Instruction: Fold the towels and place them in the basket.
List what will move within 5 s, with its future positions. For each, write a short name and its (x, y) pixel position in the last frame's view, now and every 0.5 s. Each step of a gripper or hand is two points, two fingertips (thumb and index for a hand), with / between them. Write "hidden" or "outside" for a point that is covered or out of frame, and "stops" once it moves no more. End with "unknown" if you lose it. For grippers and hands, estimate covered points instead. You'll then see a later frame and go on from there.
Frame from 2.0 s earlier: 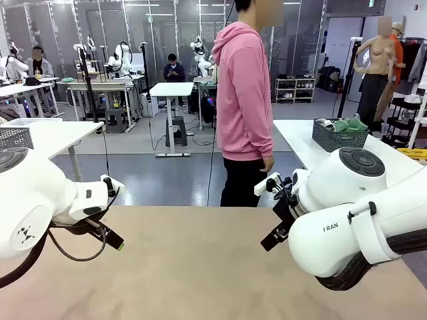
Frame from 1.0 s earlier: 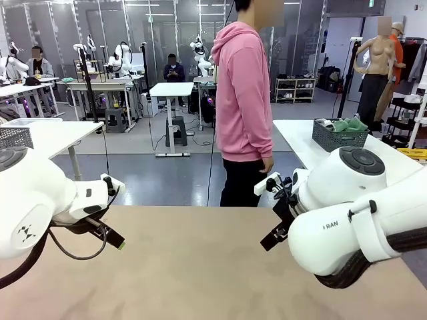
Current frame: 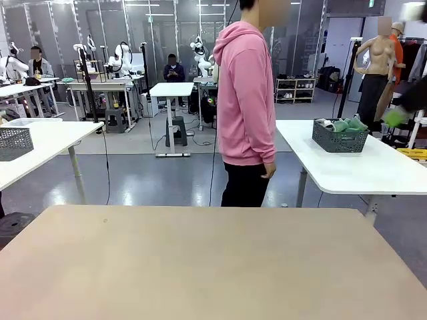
dark gray plastic basket: (340, 136) (340, 136) (340, 136) (340, 136) (330, 132) (316, 119) (328, 94) (332, 89) (327, 118) (334, 146) (370, 155)
light blue towel: (336, 133) (336, 133) (336, 133) (336, 133) (334, 133) hidden (319, 107) (312, 118) stops
green towel: (349, 128) (349, 128) (349, 128) (349, 128) (339, 124) (322, 116) (322, 110) (319, 121) stops
pile of blue and green towels: (341, 130) (341, 130) (341, 130) (341, 130) (332, 126) (317, 117) (318, 110) (309, 123) stops
hand on the left: (271, 175)/(262, 177) (276, 182)/(267, 184) (298, 159)/(292, 164) (346, 134)/(346, 141) (338, 126)/(340, 135) (327, 113)/(325, 122) (336, 90)/(337, 98) (339, 85)/(342, 91) (339, 111)/(342, 118) (351, 141)/(353, 149) (320, 165)/(316, 171)
robot's right gripper: (408, 114)/(377, 124) outside stops

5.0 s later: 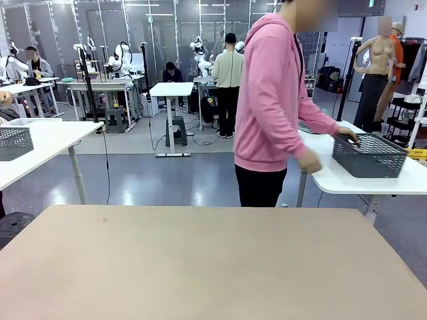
dark gray plastic basket: (370, 155) (380, 157) (384, 158) stops
light blue towel: (312, 118) (312, 118) (312, 118) (319, 113) (330, 105) (298, 123) (236, 159) (208, 168) (198, 177) (192, 207) (191, 247)
hand on the left: (320, 165)/(316, 171) (284, 170)/(279, 176) (286, 167)/(280, 173) (289, 163)/(283, 169) (276, 162)/(272, 168) (245, 155)/(243, 160) (201, 143)/(201, 147) (175, 132)/(176, 137) (147, 120)/(145, 130) (141, 148)/(137, 158) (152, 203)/(145, 210)
hand on the right: (351, 138)/(359, 143) (337, 130)/(343, 132) (319, 118)/(325, 119) (318, 101)/(325, 101) (332, 84)/(337, 81) (306, 104)/(311, 102) (254, 148)/(259, 149) (234, 159)/(238, 165) (245, 141)/(251, 145) (247, 160)/(252, 164) (243, 203)/(242, 212)

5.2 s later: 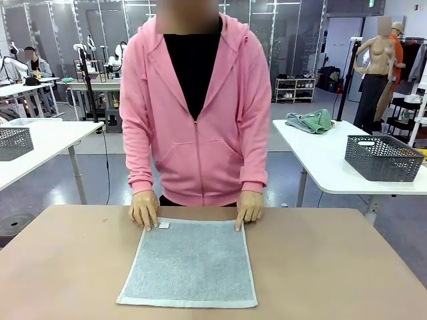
hand on the left: (156, 225)/(149, 231) (185, 196)/(183, 202) (222, 183)/(221, 190) (242, 178)/(239, 184) (260, 175)/(256, 180) (280, 180)/(273, 184) (295, 185)/(286, 188) outside outside (282, 150)/(278, 155) (294, 142)/(291, 148)
hand on the right: (241, 221)/(238, 231) (258, 187)/(267, 196) (257, 167)/(266, 174) (255, 157)/(262, 163) (267, 145)/(273, 149) (285, 131)/(291, 132) (298, 116)/(303, 115) (303, 107)/(310, 105) (316, 101)/(322, 100) (319, 95)/(324, 93) (310, 102)/(314, 101)
robot's left gripper: outside outside outside outside outside (16, 256)/(34, 207) (17, 254)/(34, 205) (29, 265)/(48, 219) (77, 280)/(92, 240) (107, 290)/(118, 254) (114, 299)/(123, 265)
robot's right gripper: outside outside outside outside (375, 153)/(365, 190) (309, 216)/(315, 263) (309, 217)/(315, 262) (299, 227)/(304, 272) (269, 260)/(273, 302) (254, 277)/(259, 316) (256, 285)/outside

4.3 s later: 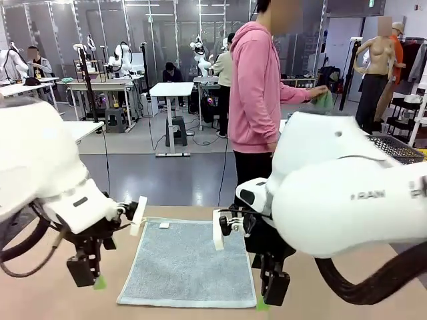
green towel: (323, 111) (314, 121) (306, 131) (310, 130) (332, 114) (346, 106) (328, 134) (316, 144) stops
hand on the left: (277, 153)/(272, 157) (289, 145)/(286, 150) (301, 138)/(299, 143) (317, 124)/(316, 130) (338, 101)/(339, 108) (350, 90)/(351, 97) (322, 127)/(320, 135) (308, 139)/(303, 148) (314, 139)/(309, 147) (329, 140)/(325, 148) (341, 141)/(337, 148)
hand on the right: (323, 93)/(328, 90) (313, 100)/(318, 98) (304, 107)/(308, 105) (304, 105)/(308, 104) (317, 91)/(321, 90) (328, 79)/(332, 78) outside outside outside outside outside
robot's left gripper: (100, 286)/(112, 249) (112, 296)/(122, 262) (115, 307)/(124, 275) (117, 315)/(126, 282) outside/(128, 288) outside/(128, 292) (123, 314)/(126, 306) (126, 307)/(126, 306) (126, 308)/(127, 304) (128, 301)/(129, 297) (130, 268)/(130, 264)
robot's right gripper: (257, 271)/(262, 311) (255, 283)/outside (255, 288)/outside (253, 293)/outside (254, 296)/outside (253, 293)/outside (249, 294)/outside (247, 299)/(249, 317) (248, 307)/(248, 311) (248, 303)/(248, 307) (246, 278)/(246, 281)

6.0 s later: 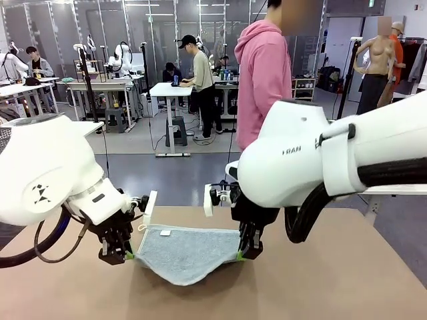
light blue towel: (190, 252) (192, 250) (193, 249) (193, 246) (192, 241) stops
green towel: hidden hidden (314, 143) hidden hidden hidden hidden (320, 155) (331, 163) (336, 167) (336, 167)
hand on the left: outside outside outside outside (310, 148)/(306, 153) outside outside (327, 156)/(323, 162) (341, 164)/(337, 171) (331, 170)/(327, 177) (293, 169)/(288, 175)
robot's left gripper: (130, 258)/(131, 255) (138, 233)/(138, 231) (149, 221)/(149, 219) (152, 216)/(152, 214) (150, 215)/(150, 213) (147, 219)/(147, 213) (150, 215)/(150, 207) (148, 217)/(149, 200) (148, 217)/(149, 200) (148, 217)/(149, 200) (146, 211)/(146, 194)
robot's right gripper: (240, 258)/(240, 262) (242, 241)/(242, 244) (237, 229)/(237, 231) (244, 221)/(244, 223) (237, 217)/(237, 219) (239, 218)/(239, 221) (237, 206)/(235, 219) (239, 200)/(236, 215) stops

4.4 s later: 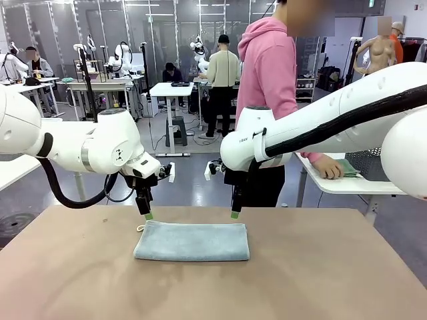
light gray towel: hidden hidden hidden hidden (312, 120) (312, 120) (312, 114) (315, 100) (315, 94) (305, 115) (296, 123)
hand on the left: (343, 170)/(338, 177) (295, 170)/(290, 176) (290, 167)/(284, 171) outside outside outside outside outside outside (320, 110)/(322, 115) (314, 99)/(316, 106)
hand on the right: outside outside outside outside (293, 117)/(298, 118) (300, 116)/(305, 117) (306, 108)/(311, 107) (312, 86)/(317, 84) (313, 75)/(319, 72) (301, 98)/(308, 98) (295, 100)/(301, 99)
robot's left gripper: (148, 217)/(149, 200) (148, 216)/(148, 198) (116, 178)/(109, 163) (70, 157)/(46, 139) (13, 141)/outside (16, 144)/outside stops
robot's right gripper: (238, 200)/(234, 216) (238, 200)/(234, 216) (260, 193)/(243, 205) (266, 215)/(240, 220) (261, 224)/(235, 226) (261, 224)/(235, 226) (263, 231)/(237, 231) (258, 239)/(234, 239) (246, 240)/(241, 240) stops

